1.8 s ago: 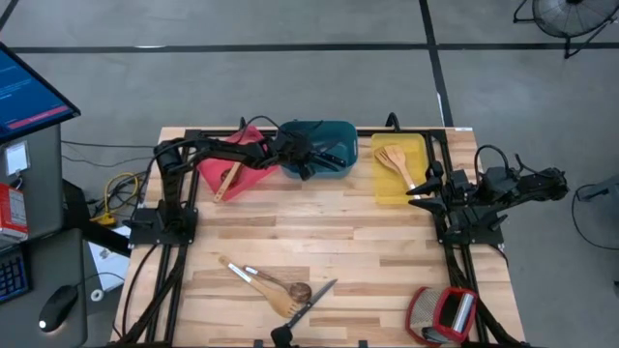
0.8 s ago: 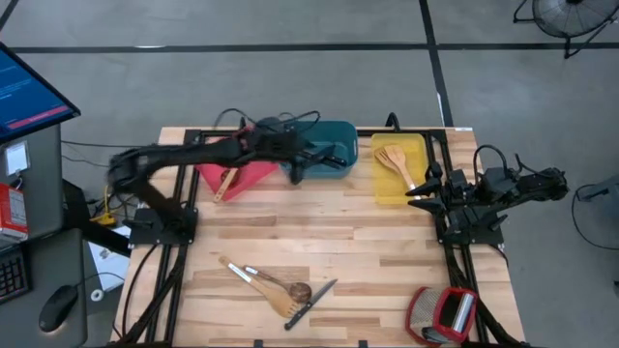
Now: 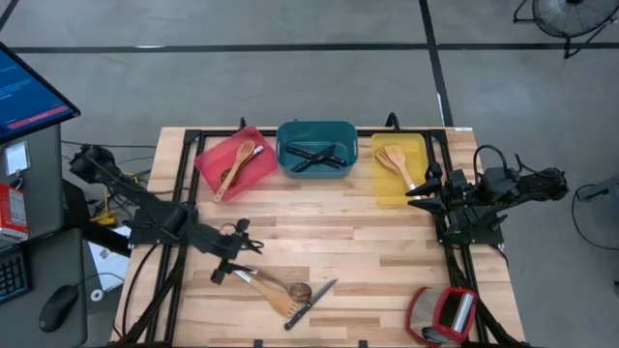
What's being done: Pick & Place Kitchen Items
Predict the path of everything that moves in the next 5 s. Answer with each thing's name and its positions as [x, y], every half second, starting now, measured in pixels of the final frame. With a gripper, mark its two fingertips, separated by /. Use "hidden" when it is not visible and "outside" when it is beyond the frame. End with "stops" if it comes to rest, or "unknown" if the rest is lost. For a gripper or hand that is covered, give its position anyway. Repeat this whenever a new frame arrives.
dark wooden spoon: [280, 284] [280, 284] [280, 284] [280, 284] [273, 262] [263, 234] [253, 207] [255, 185] [259, 166] [258, 155] [250, 158]
robot's left gripper: [261, 253]/[255, 269] [274, 270]/[267, 284] [280, 267]/[274, 281] [278, 271]/[271, 284] [278, 268]/[275, 276] [279, 262]/[279, 262] [267, 216]/[267, 216] [171, 198]/[171, 199] [246, 186]/[246, 187] [262, 170]/[262, 170] [244, 150]/[244, 150]

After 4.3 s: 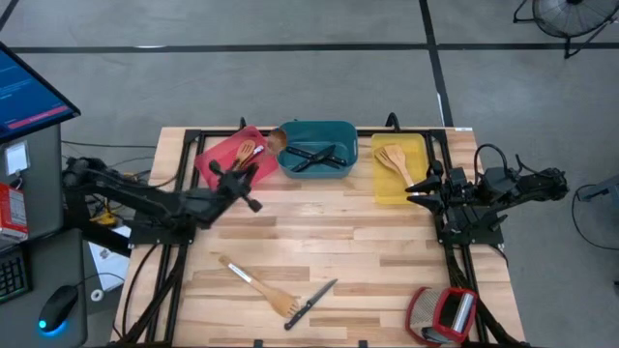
dark wooden spoon: [261, 154] [253, 157] [245, 160] [239, 161] [237, 161] [238, 161] [239, 161] stops
robot's left gripper: [257, 165]/[257, 166] [256, 160]/[256, 161] [239, 161]/[239, 162] [230, 164]/[231, 164] [229, 166]/[230, 167] [230, 166]/[232, 166] [231, 167]/[234, 168] [245, 168]/[250, 171] [253, 212]/[249, 220] [251, 276]/[246, 284] [256, 281]/[247, 295]

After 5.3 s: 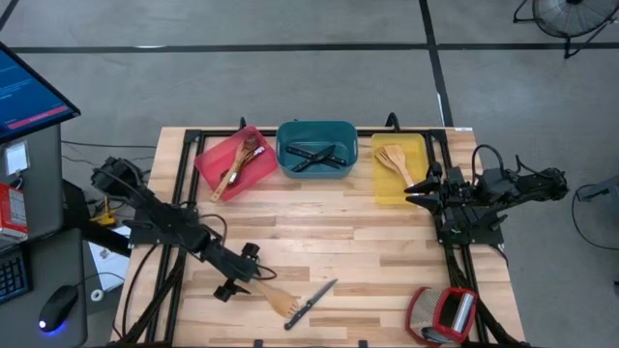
light wooden fork spatula: [262, 288] [262, 284] [266, 270] [253, 222] [193, 205] [221, 195] [219, 172] [218, 149] [217, 138] [215, 140] [225, 140]
robot's left gripper: [259, 279]/[250, 295] [260, 275]/[257, 283] [262, 267]/[262, 270] [255, 221]/[253, 223] [200, 211]/[197, 214] [223, 201]/[221, 204] [248, 168]/[251, 171] [237, 159]/[240, 161] [209, 141]/[212, 143] [214, 148]/[216, 152] [216, 134]/[218, 138]

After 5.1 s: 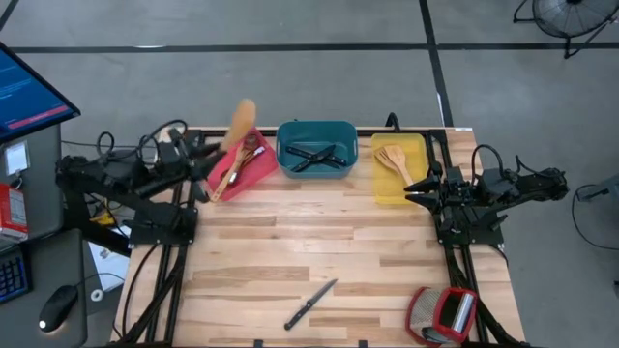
light wooden fork spatula: [228, 141] [248, 147] [236, 149] [228, 158] [223, 167] [228, 164] stops
robot's left gripper: [223, 143]/[225, 147] [240, 149]/[242, 151] [231, 151]/[234, 153] [222, 158]/[224, 160] [221, 166]/[224, 168] [225, 163]/[228, 165] [229, 166]/[231, 168] [226, 158]/[233, 164] [258, 174]/[262, 184] [285, 219]/[287, 234] [296, 261]/[299, 276]

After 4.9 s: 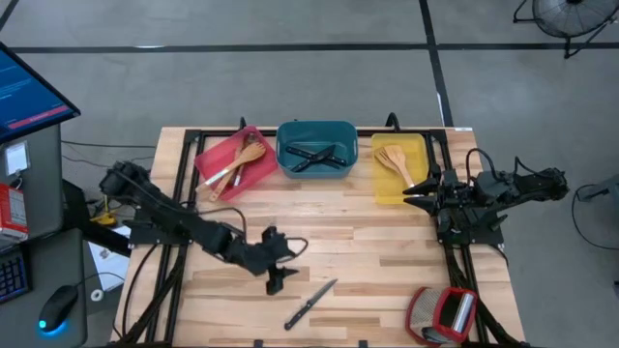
black-handled knife: [310, 304] [310, 304] [310, 304] [310, 304] [310, 304] [310, 304] [308, 288] [305, 265] [305, 255] stops
robot's left gripper: [295, 256]/[298, 270] [307, 281]/[307, 297] [304, 298]/[296, 312] [307, 310]/[297, 322] [309, 318]/[298, 329] [310, 315]/[299, 324] [309, 295]/[300, 306] [308, 259]/[302, 271] [305, 237]/[310, 249] [301, 246]/[309, 255] [288, 245]/[296, 254]

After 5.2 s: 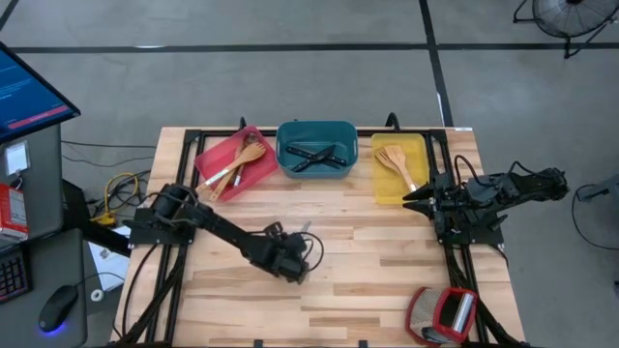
black-handled knife: [299, 252] [285, 241] [283, 240] [282, 240] [284, 240] stops
robot's left gripper: [290, 241]/[295, 250] [287, 234]/[292, 242] [266, 253]/[273, 258] [288, 261]/[294, 266] [271, 268]/[278, 274] [276, 254]/[282, 261] [269, 247]/[275, 254] [272, 248]/[278, 254] [272, 250]/[278, 256] [273, 252]/[274, 253] [276, 250]/[277, 251]

